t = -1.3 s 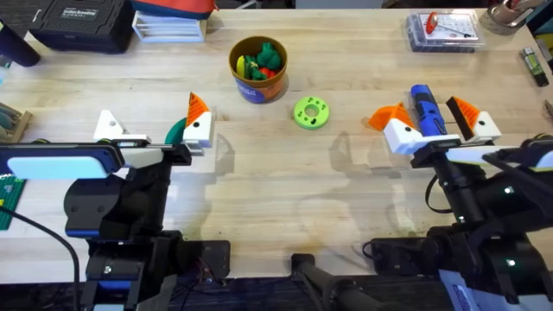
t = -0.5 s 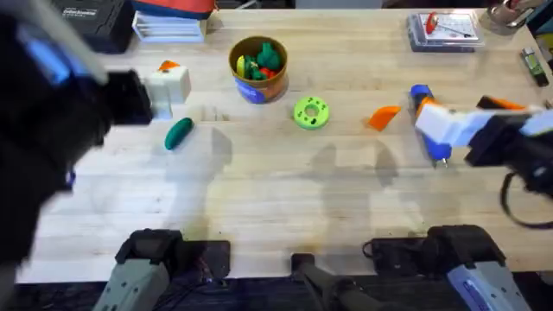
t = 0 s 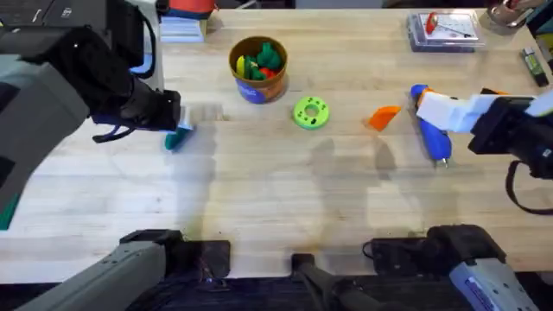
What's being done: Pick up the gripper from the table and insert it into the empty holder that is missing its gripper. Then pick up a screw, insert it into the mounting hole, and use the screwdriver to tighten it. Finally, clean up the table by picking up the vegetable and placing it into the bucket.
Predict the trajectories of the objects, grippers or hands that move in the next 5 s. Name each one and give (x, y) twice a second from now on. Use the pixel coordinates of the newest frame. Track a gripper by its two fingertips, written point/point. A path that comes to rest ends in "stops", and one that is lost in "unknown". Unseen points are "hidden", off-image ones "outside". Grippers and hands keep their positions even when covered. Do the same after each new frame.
left gripper: (143, 93)/(177, 111) (158, 62)/(215, 93) (172, 31)/(253, 75) (186, 0)/(291, 57) (192, 54)/(286, 104) (208, 100)/(285, 143) (216, 110)/(288, 153) (217, 110)/(288, 154) (219, 116)/(287, 149) stops
right gripper: (425, 89)/(482, 89) (423, 113)/(478, 112) (422, 138)/(475, 134) (420, 162)/(471, 157) (420, 162)/(471, 156) (420, 162)/(471, 156) (420, 162)/(471, 156) (420, 162)/(471, 156) (417, 116)/(467, 121) (402, 115)/(447, 110) (388, 117)/(427, 104)

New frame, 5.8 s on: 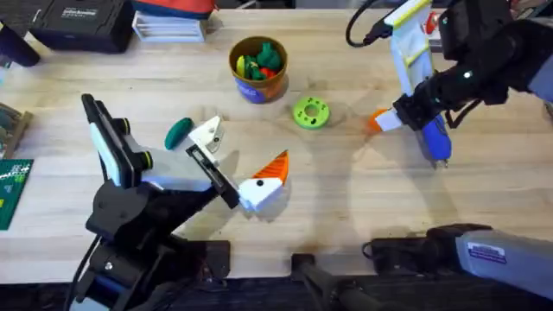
orange gripper finger: (383, 119) (394, 101) (351, 92) (308, 120) (265, 148) (250, 145) (245, 144) (245, 143) (250, 147) stops
left gripper: (219, 117)/(287, 149) (219, 117)/(287, 149) (219, 117)/(287, 149) (231, 123)/(294, 166) (243, 130)/(302, 183) (240, 128)/(300, 178) (250, 132)/(299, 176) (270, 138)/(299, 176) (275, 144)/(302, 184) stops
right gripper: (385, 120)/(393, 113) (401, 102)/(407, 96) (355, 96)/(356, 87) (319, 123)/(318, 114) (283, 150)/(279, 141) (265, 149)/(261, 139) (257, 151)/(249, 136) (255, 155)/(241, 132) (272, 142)/(254, 115) (315, 107)/(302, 86) (315, 101)/(342, 89)

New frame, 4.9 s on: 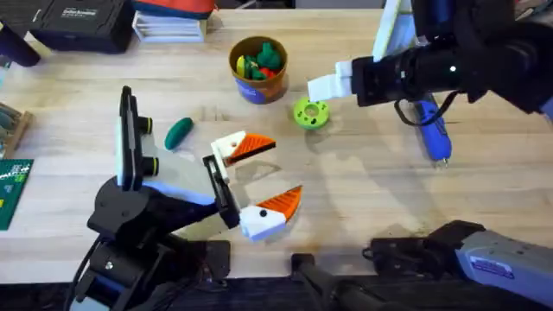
right gripper: (316, 98)/(343, 87) (312, 110)/(338, 96) (308, 122)/(334, 105) (307, 125)/(327, 109) (308, 127)/(323, 113) (308, 128)/(321, 115) (310, 124)/(316, 118) (310, 123)/(314, 119) (312, 116)/(316, 112) (307, 110)/(312, 107) (271, 128)/(275, 125)

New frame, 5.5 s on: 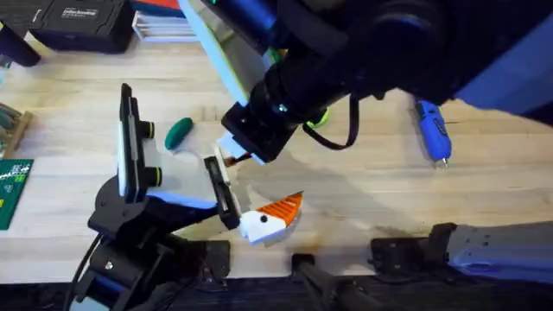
orange gripper finger: (252, 148) (252, 148) (252, 148) (252, 148) (252, 148) (252, 148) (261, 160) (266, 168) stops
small black screw: hidden hidden hidden hidden hidden (236, 144) (241, 159) (245, 168) stops
left gripper: (278, 146)/(303, 191) (278, 146)/(303, 191) (278, 146)/(303, 191) (278, 146)/(303, 191) (278, 146)/(303, 191) (278, 146)/(303, 192) (285, 158)/(296, 177) (290, 166)/(291, 168) stops
right gripper: (235, 147)/(239, 143) (235, 146)/(239, 143) (234, 146)/(239, 143) (260, 152)/(269, 140) (302, 163)/(319, 137) (344, 173)/(370, 134) (364, 175)/(393, 131) (382, 139)/(431, 107) (435, 98)/(473, 86) (477, 93)/(515, 81) (456, 112)/(491, 103)

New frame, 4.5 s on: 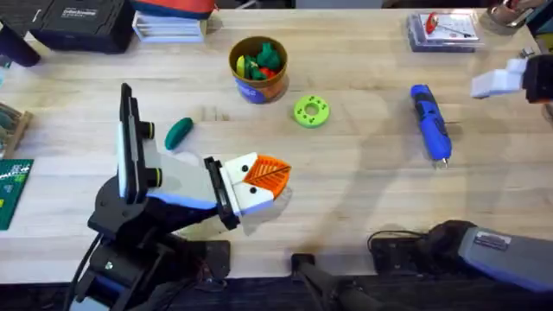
blue electric screwdriver: (431, 124) (431, 124) (431, 124) (431, 124) (430, 126) (428, 127) (445, 91) (436, 69) (386, 61) (318, 67) (270, 77)
right gripper: (477, 93)/(515, 81) (456, 112)/(491, 103) (431, 111)/(468, 100) (405, 109)/(446, 97) (409, 109)/(429, 103) (411, 107)/(431, 102) (438, 62)/(460, 56) (443, 20)/(469, 11) (395, 23)/(432, 2) (312, 49)/(347, 12) (256, 70)/(287, 28)

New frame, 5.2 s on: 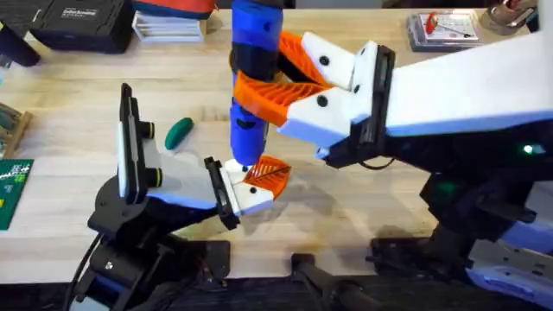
orange gripper finger: (266, 168) (266, 168) (266, 168) (266, 168) (266, 168) (266, 168) (264, 166) (260, 159) (256, 152) (241, 142) (212, 127)
small black screw: (245, 168) (245, 168) (245, 168) (245, 168) (245, 168) (245, 168) (243, 165) (241, 158) (238, 150) (223, 140) (192, 127)
blue electric screwdriver: (253, 80) (250, 84) (248, 86) (257, 71) (285, 42) (336, 57) (369, 69) (374, 77) (378, 85) (381, 90) (381, 90)
left gripper: (290, 166)/(291, 168) (290, 166)/(291, 168) (290, 166)/(291, 168) (290, 166)/(291, 168) (290, 166)/(291, 168) (290, 166)/(291, 168) (289, 163)/(293, 171) (285, 157)/(297, 179) (281, 150)/(301, 187) (266, 138)/(296, 179) (235, 120)/(277, 148)
right gripper: (237, 78)/(266, 35) (234, 79)/(263, 37) (232, 80)/(261, 39) (241, 58)/(271, 26) (269, 18)/(301, 4) (328, 42)/(348, 25) (364, 67)/(381, 46) (363, 91)/(393, 66) (363, 115)/(404, 86) (361, 132)/(410, 100) (356, 137)/(405, 105)

